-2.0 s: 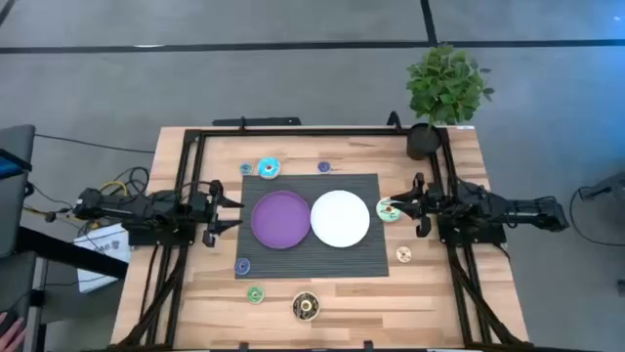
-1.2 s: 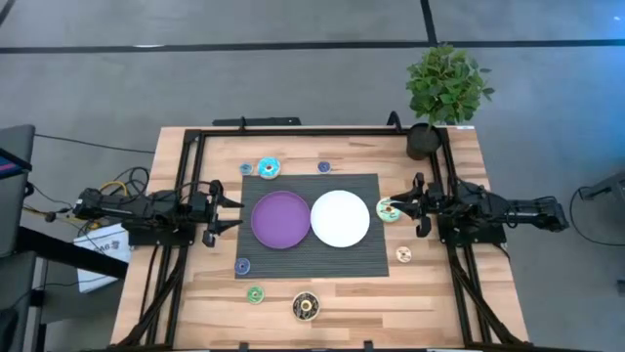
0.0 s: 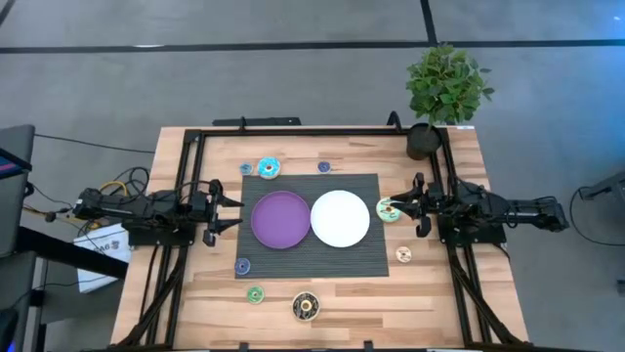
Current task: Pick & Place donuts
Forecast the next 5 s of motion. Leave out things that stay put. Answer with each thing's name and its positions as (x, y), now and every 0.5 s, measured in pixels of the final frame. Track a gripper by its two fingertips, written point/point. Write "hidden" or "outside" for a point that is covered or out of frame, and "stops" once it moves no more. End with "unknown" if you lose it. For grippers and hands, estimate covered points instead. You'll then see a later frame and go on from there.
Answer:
robot's left gripper: (245, 206)/(244, 220) (245, 202)/(244, 215) (242, 179)/(245, 193) (243, 152)/(253, 161) (264, 155)/(273, 163) (263, 152)/(270, 161) (262, 151)/(268, 160) (263, 153)/(269, 162) (264, 154)/(270, 163) (260, 162)/(265, 171) (265, 158)/(270, 167)

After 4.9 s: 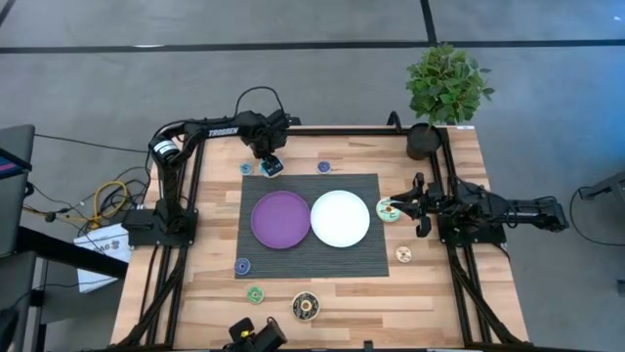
large blue frosted donut: (269, 168) (269, 168) (269, 168) (269, 168) (269, 168) (268, 167) (270, 171) (275, 188) (281, 213) (281, 232) (280, 234)
robot's left gripper: (265, 158)/(271, 167) (264, 160)/(269, 169) (263, 162)/(269, 171) (264, 163)/(269, 170) (263, 163)/(268, 170) (263, 160)/(268, 167) (262, 164)/(267, 171) (273, 177)/(278, 185) (283, 210)/(286, 220) (274, 221)/(278, 230) (276, 225)/(280, 233)

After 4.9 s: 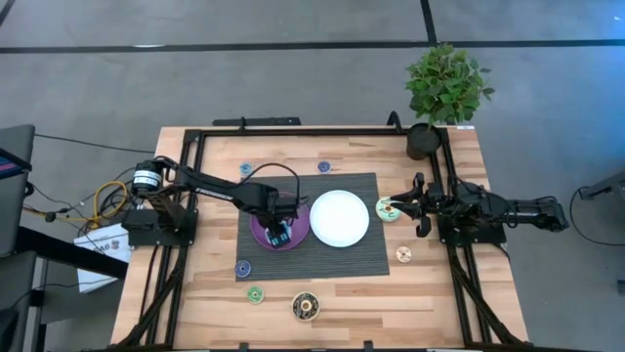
robot's left gripper: (275, 223)/(279, 232) (276, 223)/(281, 234) (277, 218)/(283, 232) (278, 201)/(282, 217) (281, 166)/(284, 184) (273, 176)/(278, 190) (274, 185)/(279, 197) (274, 181)/(279, 195) (273, 179)/(277, 194) stops
robot's right gripper: (390, 203)/(390, 199) (390, 203)/(390, 199) (390, 203)/(390, 199) (390, 203)/(390, 199) (390, 203)/(390, 199) (390, 203)/(390, 199) (390, 202)/(390, 197) (391, 178)/(391, 178) (355, 152)/(355, 152) (332, 135)/(335, 133) (317, 138)/(331, 131)

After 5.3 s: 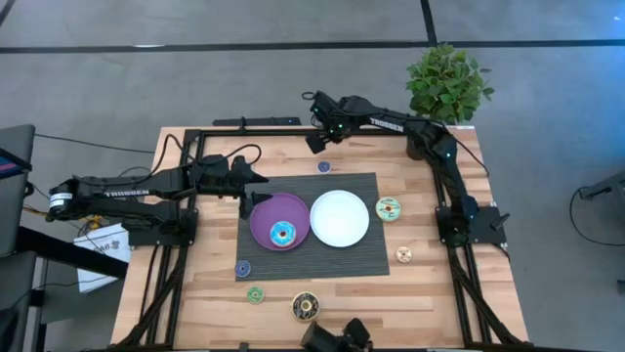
robot's right gripper: (317, 149)/(333, 141) (315, 170)/(330, 160) (318, 172)/(333, 164) (319, 172)/(334, 166) (316, 170)/(329, 164) (316, 170)/(329, 165) (324, 168)/(332, 164) (327, 161)/(330, 160) (312, 159)/(312, 159) (319, 159)/(319, 159) (321, 160)/(321, 160)

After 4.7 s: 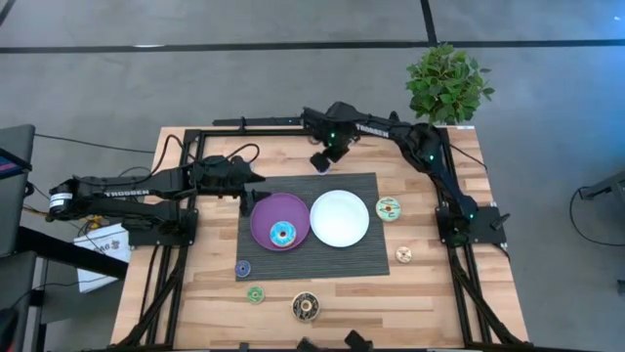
robot's left gripper: (267, 179)/(272, 193) (268, 181)/(273, 195) (282, 178)/(289, 192) (311, 178)/(319, 191) (319, 171)/(330, 182) (318, 164)/(330, 171) (319, 165)/(331, 172) (316, 166)/(328, 173) (316, 165)/(328, 173) (319, 167)/(326, 171) (321, 169)/(328, 174)
robot's right gripper: (334, 162)/(334, 162) (333, 173)/(333, 173) (364, 207)/(364, 207) (384, 223)/(384, 223) (397, 232)/(397, 231) (400, 230)/(400, 230) stops

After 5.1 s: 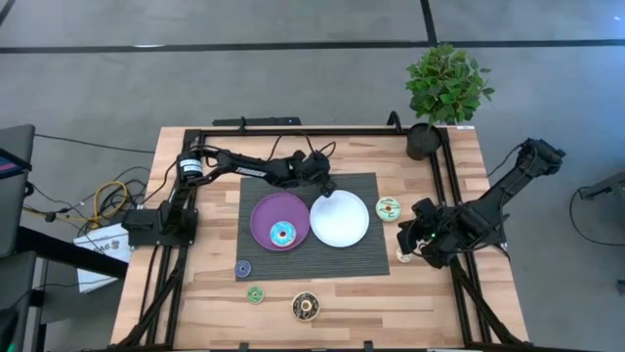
small purple donut: hidden (334, 179) (337, 198) hidden hidden hidden (336, 203) stops
robot's left gripper: (322, 168)/(328, 174) (331, 175)/(335, 184) (335, 195)/(337, 205) (333, 195)/(336, 204) (335, 200)/(336, 208) (334, 197)/(336, 206) (334, 194)/(338, 209) (338, 189)/(342, 204) (316, 180)/(319, 196) (285, 188)/(286, 199) (240, 161)/(248, 168)
robot's right gripper: (400, 225)/(400, 225) (402, 216)/(402, 216) (403, 212)/(403, 212) (408, 217)/(408, 217) (409, 217)/(409, 217) (409, 217)/(409, 217) (409, 217)/(409, 217) (408, 214)/(408, 214) (396, 213)/(396, 213) (377, 223)/(377, 223) (365, 219)/(365, 219)

